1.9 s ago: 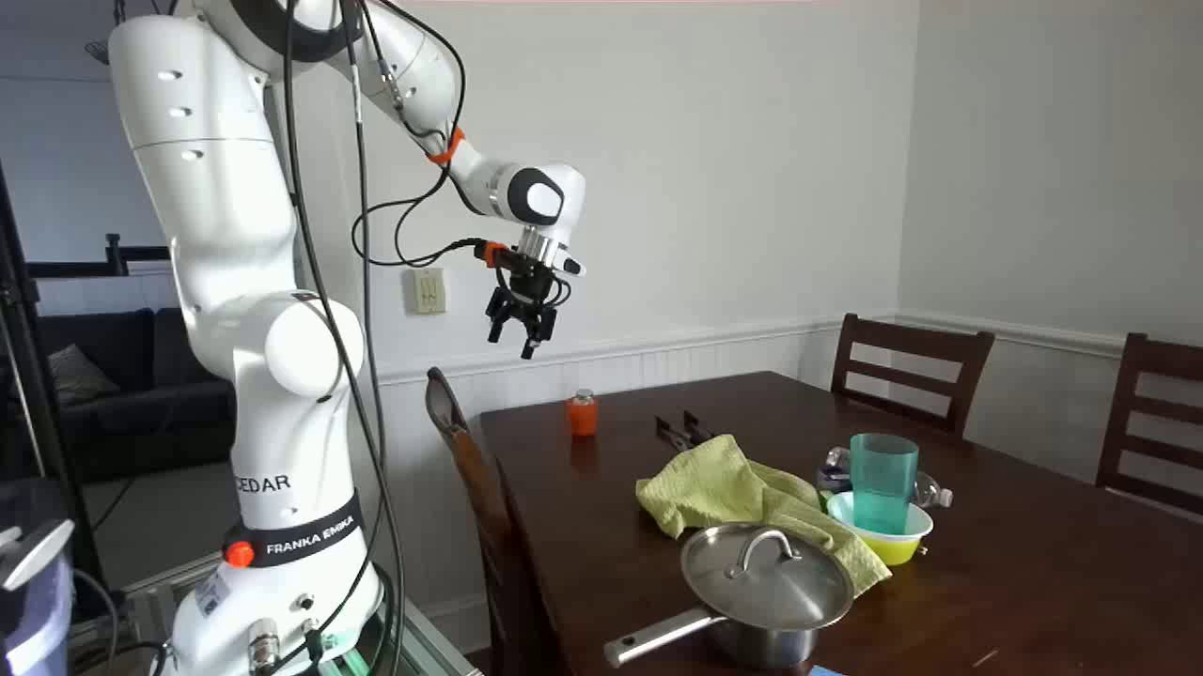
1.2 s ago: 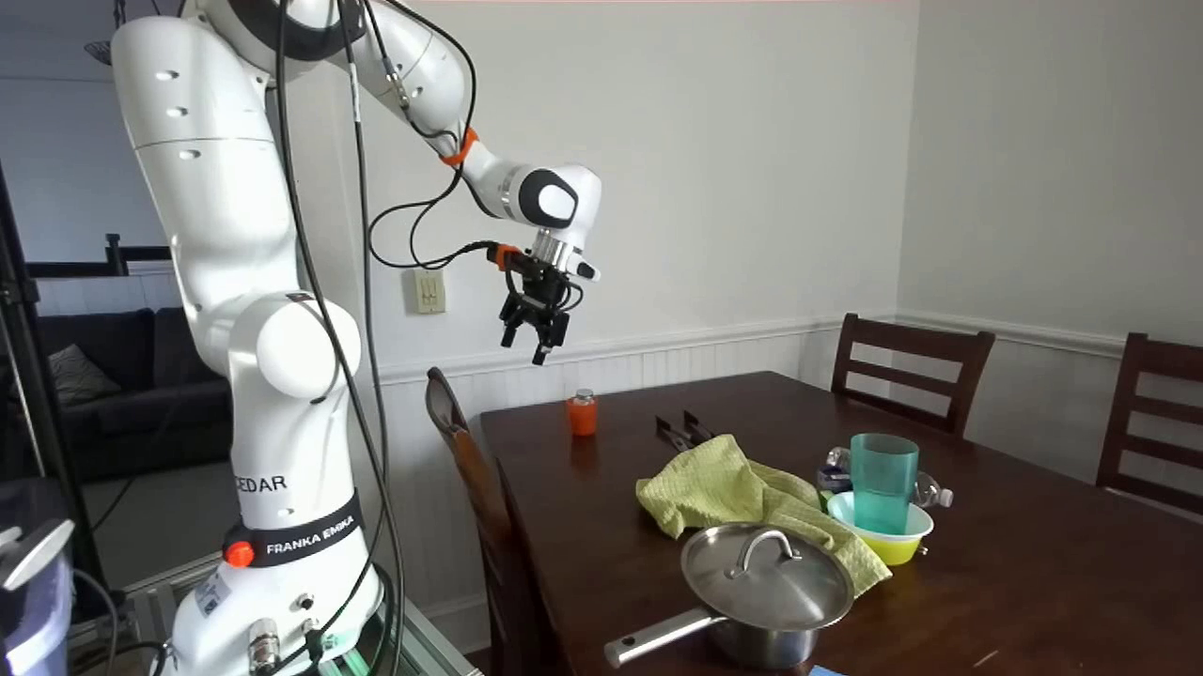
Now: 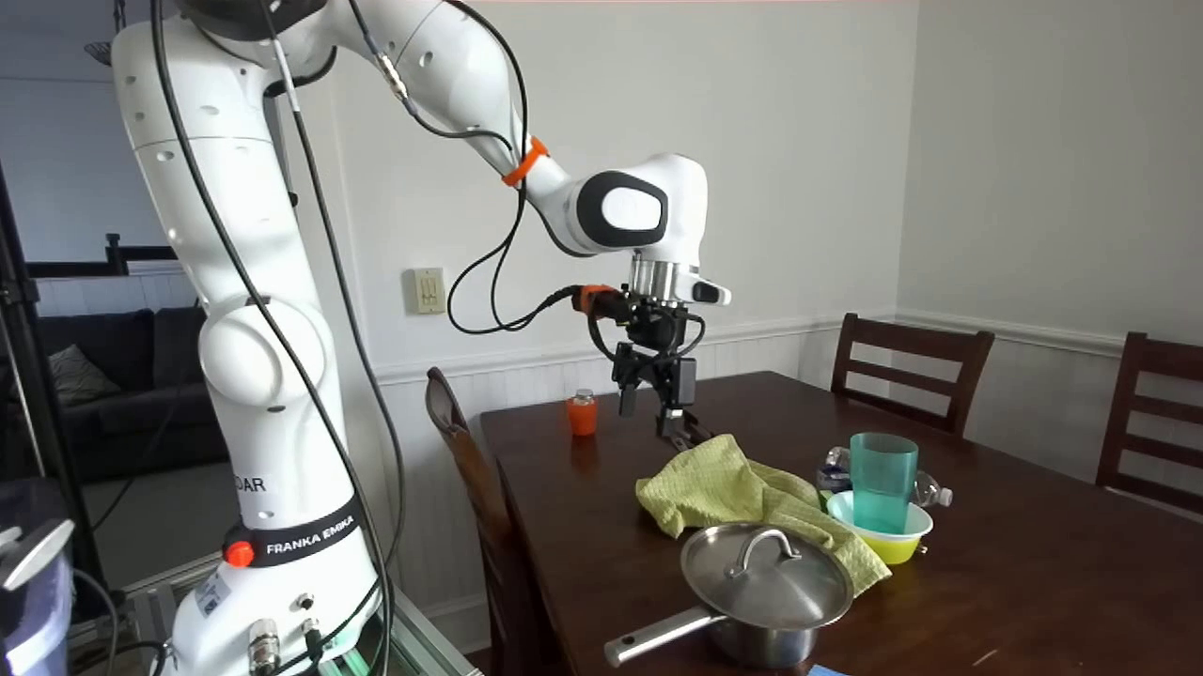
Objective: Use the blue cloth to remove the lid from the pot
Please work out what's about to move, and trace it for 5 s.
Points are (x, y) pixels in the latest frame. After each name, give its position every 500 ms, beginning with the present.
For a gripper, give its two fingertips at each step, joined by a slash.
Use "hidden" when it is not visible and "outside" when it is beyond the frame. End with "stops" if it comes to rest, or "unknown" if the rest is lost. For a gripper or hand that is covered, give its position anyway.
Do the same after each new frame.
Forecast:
gripper: (667, 435)/(630, 417) (686, 440)/(646, 424) (792, 496)/(722, 482) (811, 545)/(733, 521) (830, 614)/(745, 573) outside/(786, 651) outside outside outside outside outside

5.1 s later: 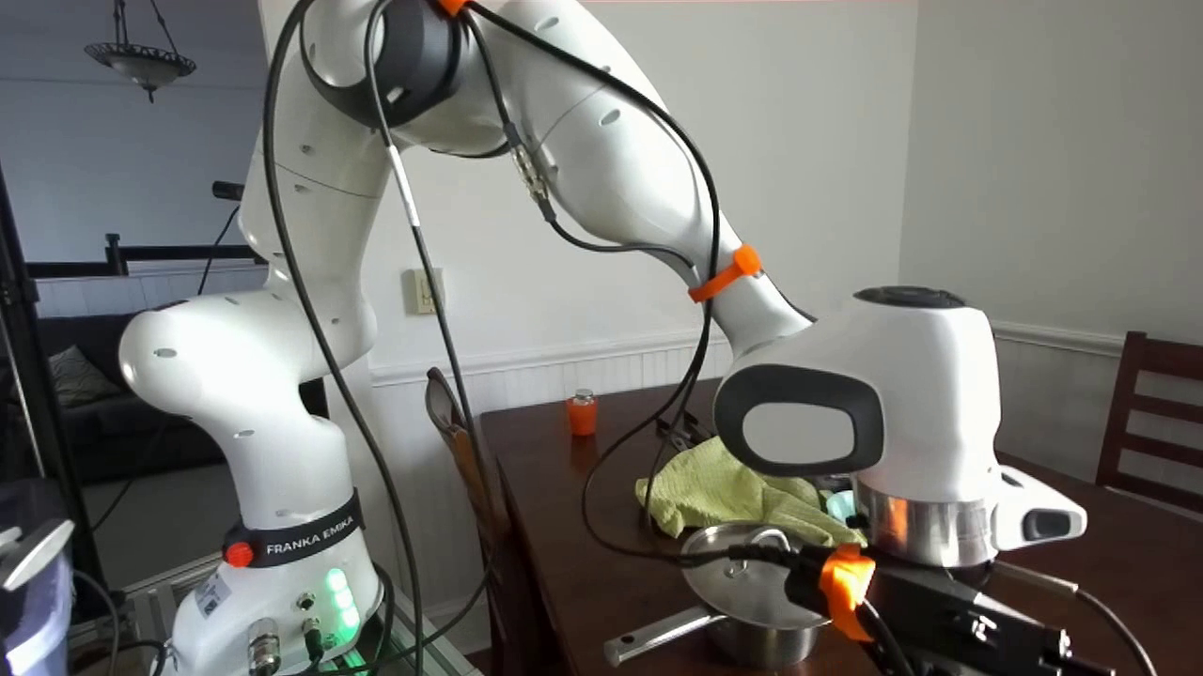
blue cloth: hidden (915, 606) (838, 518) (822, 532) (806, 546) (799, 556) (802, 560) (804, 561) (804, 559) (829, 525) (818, 492)
steel pot lid: (767, 573) (767, 573) (767, 573) (767, 573) (767, 573) (767, 573) (767, 573) (767, 573) (768, 573) (791, 546) (782, 514)
gripper: outside (903, 587)/(898, 585) (808, 495)/(803, 492) (749, 504)/(746, 502) (766, 525)/(762, 523) (787, 533)/(754, 513) (783, 541)/(733, 508) (764, 553)/(742, 538) (758, 553)/(749, 547) (779, 525)/(769, 519) (782, 494)/(771, 488)

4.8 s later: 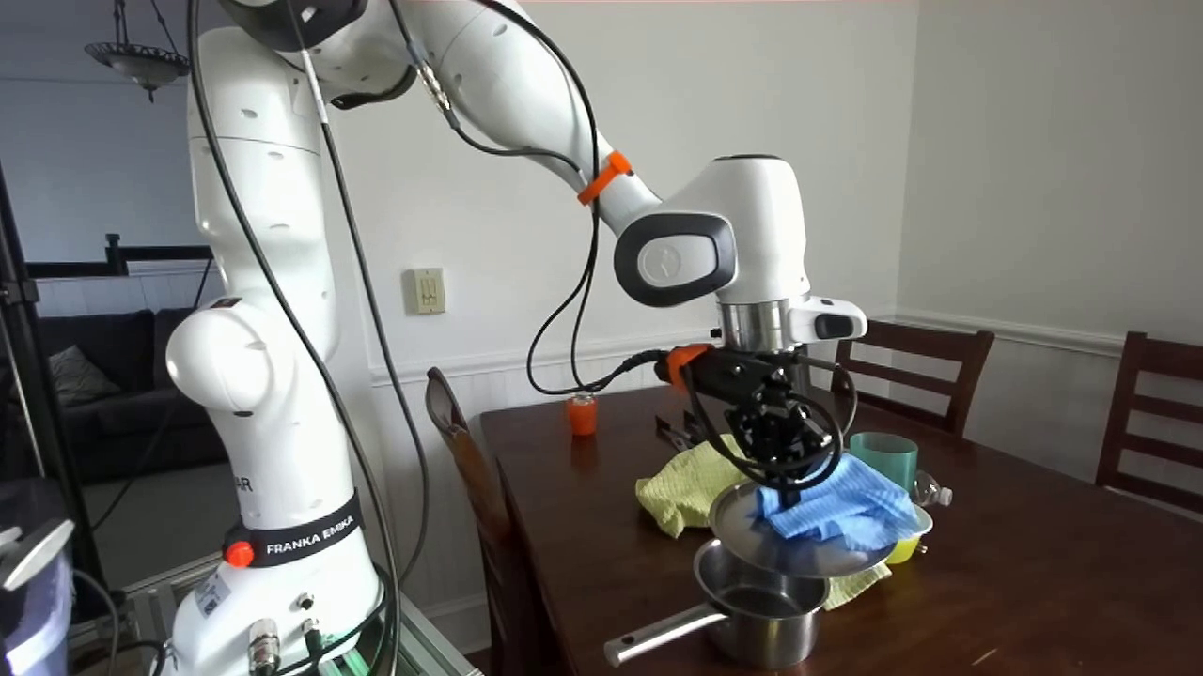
blue cloth: (842, 501) (782, 477) (750, 475) (729, 479) (688, 496) (649, 515) (656, 541) (659, 548) (657, 546) (649, 539) (649, 539)
steel pot lid: (803, 526) (752, 496) (722, 490) (702, 494) (663, 510) (625, 528) (633, 555) (635, 563) stops
gripper: (792, 505)/(781, 499) (746, 476)/(736, 472) (718, 473)/(708, 470) (699, 475)/(690, 472) (650, 485)/(641, 482) (624, 511)/(616, 507) (630, 542)/(622, 538) (634, 547)/(618, 540) (651, 544)/(611, 526) (663, 518)/(616, 499) (683, 453)/(631, 437)

